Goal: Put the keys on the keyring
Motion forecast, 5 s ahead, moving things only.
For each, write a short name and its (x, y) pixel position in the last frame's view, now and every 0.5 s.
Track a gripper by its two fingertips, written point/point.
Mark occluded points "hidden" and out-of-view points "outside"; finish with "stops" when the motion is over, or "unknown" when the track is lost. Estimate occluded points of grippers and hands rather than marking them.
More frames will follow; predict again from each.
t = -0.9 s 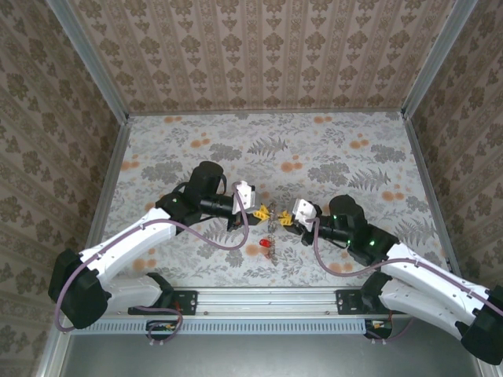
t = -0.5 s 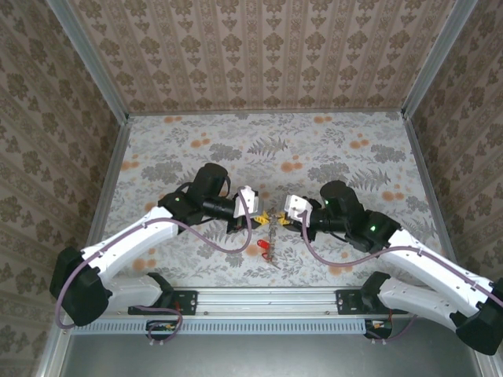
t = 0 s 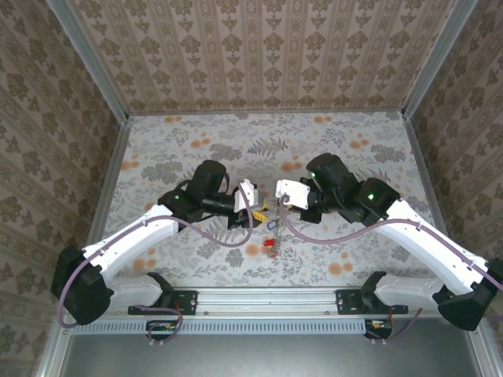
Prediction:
metal keyring with yellow handle: (278, 222) (282, 195) (261, 195) (240, 196) (226, 203) (253, 216) (267, 219) (272, 221) stops
key with blue tag: (272, 225) (281, 201) (257, 198) (233, 194) (226, 181) (234, 197) (244, 200) (248, 202) stops
key with red tag: (269, 243) (281, 210) (253, 207) (226, 203) (206, 192) (221, 202) (231, 205) (235, 207) stops
key with red tag: (272, 254) (279, 218) (252, 217) (225, 216) (204, 216) (220, 218) (231, 221) (236, 222) stops
robot's left gripper: (267, 210)/(267, 219) (216, 180)/(236, 198) (164, 187)/(193, 186) (150, 203)/(176, 192) (151, 212)/(177, 200) (155, 214)/(181, 204) (154, 207)/(181, 200) (150, 191)/(179, 190) (159, 193)/(187, 196) (162, 180)/(189, 184) (153, 177)/(180, 178)
robot's right gripper: (289, 203)/(289, 202) (293, 169)/(293, 168) (275, 168)/(275, 167) (227, 173)/(227, 173) (255, 204)/(255, 203) (285, 220)/(285, 219) (309, 233)/(310, 226) (304, 199)/(322, 174) (330, 193)/(360, 187) (339, 180)/(366, 179) (333, 173)/(359, 171)

